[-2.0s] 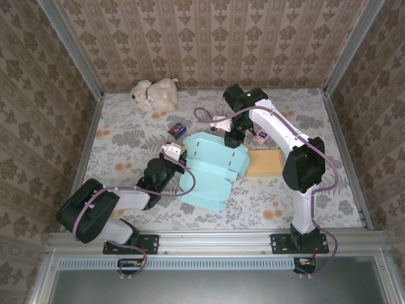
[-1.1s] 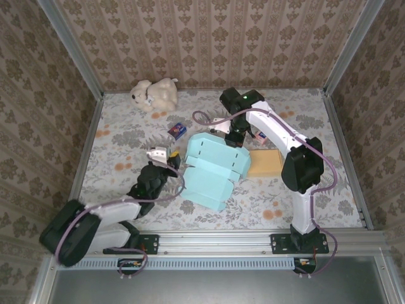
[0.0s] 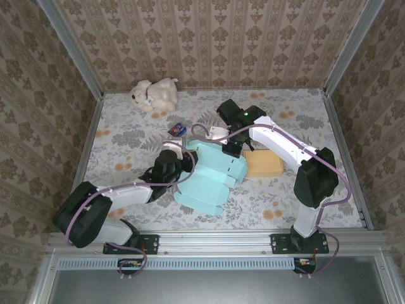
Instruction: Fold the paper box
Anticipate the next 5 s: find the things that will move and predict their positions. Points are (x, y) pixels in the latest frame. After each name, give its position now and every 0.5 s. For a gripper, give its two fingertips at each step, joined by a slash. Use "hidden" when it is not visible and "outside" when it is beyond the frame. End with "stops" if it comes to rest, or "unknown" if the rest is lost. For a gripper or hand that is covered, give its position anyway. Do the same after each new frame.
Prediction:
light blue paper box: (209, 176) (210, 177) (210, 179) (207, 178) (204, 172) (204, 171) stops
robot's left gripper: (192, 152)/(195, 152) (186, 148)/(189, 147) (184, 142)/(187, 142) (195, 149)/(199, 149) (176, 158)/(179, 157) (172, 159)/(177, 158) (169, 163)/(174, 162) (183, 165)/(185, 165) (187, 158)/(188, 158) (173, 153)/(175, 152) (178, 151)/(180, 151)
robot's right gripper: (228, 151)/(228, 151) (227, 153)/(227, 153) (227, 154)/(227, 153) (224, 154)/(224, 154) (220, 147)/(220, 147) stops

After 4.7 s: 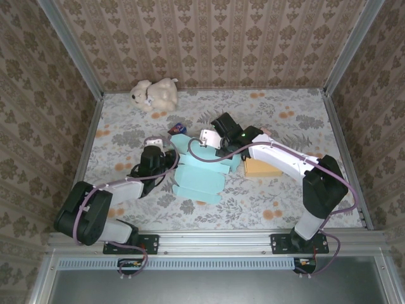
robot's left gripper: (175, 153)/(177, 152) (182, 151)/(184, 151) (190, 152)/(193, 151) (185, 154)/(190, 152) (158, 156)/(166, 155) (153, 168)/(162, 167) (148, 166)/(156, 165) (147, 168)/(157, 167) (149, 168)/(158, 166) (151, 165)/(161, 163) (156, 163)/(166, 162)
robot's right gripper: (220, 145)/(220, 145) (219, 144)/(219, 144) (219, 145)/(219, 145) (220, 142)/(220, 142) (216, 142)/(216, 142) (212, 147)/(212, 147) (201, 144)/(201, 144) (203, 148)/(203, 148) stops

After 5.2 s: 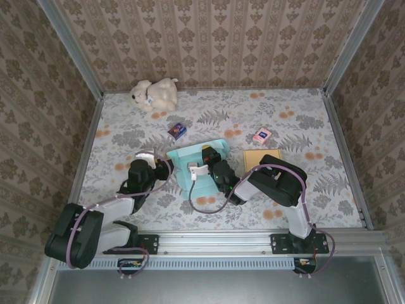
light blue paper box: (200, 168) (200, 168) (201, 168) (201, 168) (201, 168) (202, 168) (202, 168) (201, 168) (200, 167) (197, 171) (199, 184)
robot's left gripper: (160, 160)/(170, 160) (170, 160)/(177, 161) (173, 159)/(178, 160) (147, 162)/(157, 161) (160, 166)/(170, 166) (175, 161)/(182, 164) (179, 157)/(186, 159) (180, 152)/(181, 152) (178, 152)/(179, 152) (178, 150)/(179, 151) (189, 160)/(190, 161)
robot's right gripper: (205, 147)/(205, 147) (205, 146)/(205, 146) (206, 146)/(206, 146) (206, 146)/(206, 146) (205, 146)/(205, 146) (205, 146)/(205, 145) (205, 145)/(205, 145) (205, 145)/(205, 145) (205, 150)/(205, 146) (214, 150)/(219, 141) (207, 150)/(216, 142)

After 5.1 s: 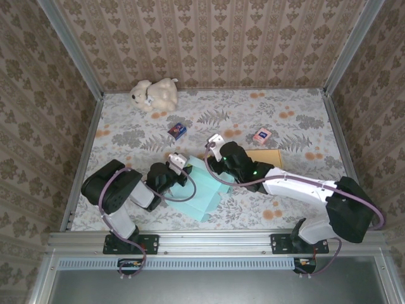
robot's left gripper: (190, 162)/(191, 162) (198, 166)/(198, 167) (197, 165)/(199, 167) (193, 163)/(199, 169) (189, 167)/(193, 170) (193, 165)/(193, 165) (191, 163)/(192, 164) (192, 164)/(193, 164) (191, 162)/(191, 162) (192, 164)/(193, 164) (176, 164)/(177, 164)
robot's right gripper: (207, 155)/(215, 148) (208, 171)/(217, 164) (207, 171)/(215, 166) (202, 172)/(210, 167) (202, 172)/(209, 168) (197, 172)/(204, 168) (195, 170)/(202, 166) (194, 167)/(202, 164) (192, 165)/(199, 162) (198, 164)/(207, 161) (203, 164)/(213, 159)

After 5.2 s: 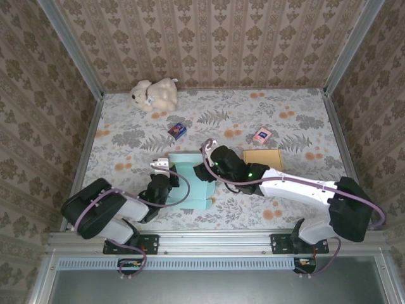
light blue paper box: (191, 181) (188, 181) (186, 181) (183, 182) (185, 181) (187, 180) (188, 180) (187, 179) (184, 178) (179, 178) (181, 180)
robot's left gripper: (170, 164)/(171, 164) (162, 165)/(163, 165) (160, 166)/(161, 166) (159, 167)/(160, 167) (161, 166)/(162, 166) (163, 167)/(163, 167) (164, 165)/(165, 165) (165, 165)/(165, 165) (160, 163)/(161, 163) stops
robot's right gripper: (197, 166)/(207, 160) (190, 165)/(201, 160) (185, 159)/(197, 154) (183, 160)/(193, 157) (197, 170)/(207, 166) (200, 165)/(210, 162) (188, 169)/(198, 166) (188, 171)/(198, 167) (192, 178)/(202, 170) (210, 164)/(221, 157) (222, 158)/(233, 152)

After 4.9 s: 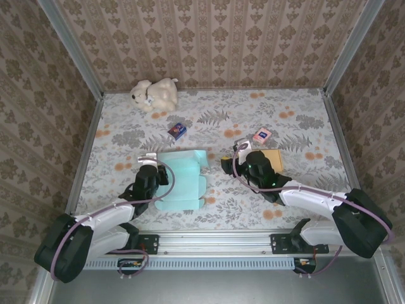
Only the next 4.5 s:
light blue paper box: (181, 179) (182, 182) (182, 183) (182, 183) (184, 182) (189, 180) (192, 178) (194, 175) (192, 179) (190, 178)
robot's left gripper: (160, 164)/(161, 164) (162, 167)/(163, 167) (163, 167)/(163, 167) (164, 167)/(165, 167) (164, 167)/(165, 167) (164, 168)/(165, 168) (164, 171)/(165, 170) (169, 171)/(170, 171) (166, 172)/(167, 172) (168, 163)/(168, 163)
robot's right gripper: (223, 158)/(234, 153) (214, 166)/(223, 159) (208, 172)/(215, 165) (199, 171)/(205, 165) (195, 169)/(202, 163) (196, 164)/(202, 160) (200, 155)/(203, 153) (203, 151)/(207, 150) (197, 164)/(205, 159) (224, 158)/(236, 153)

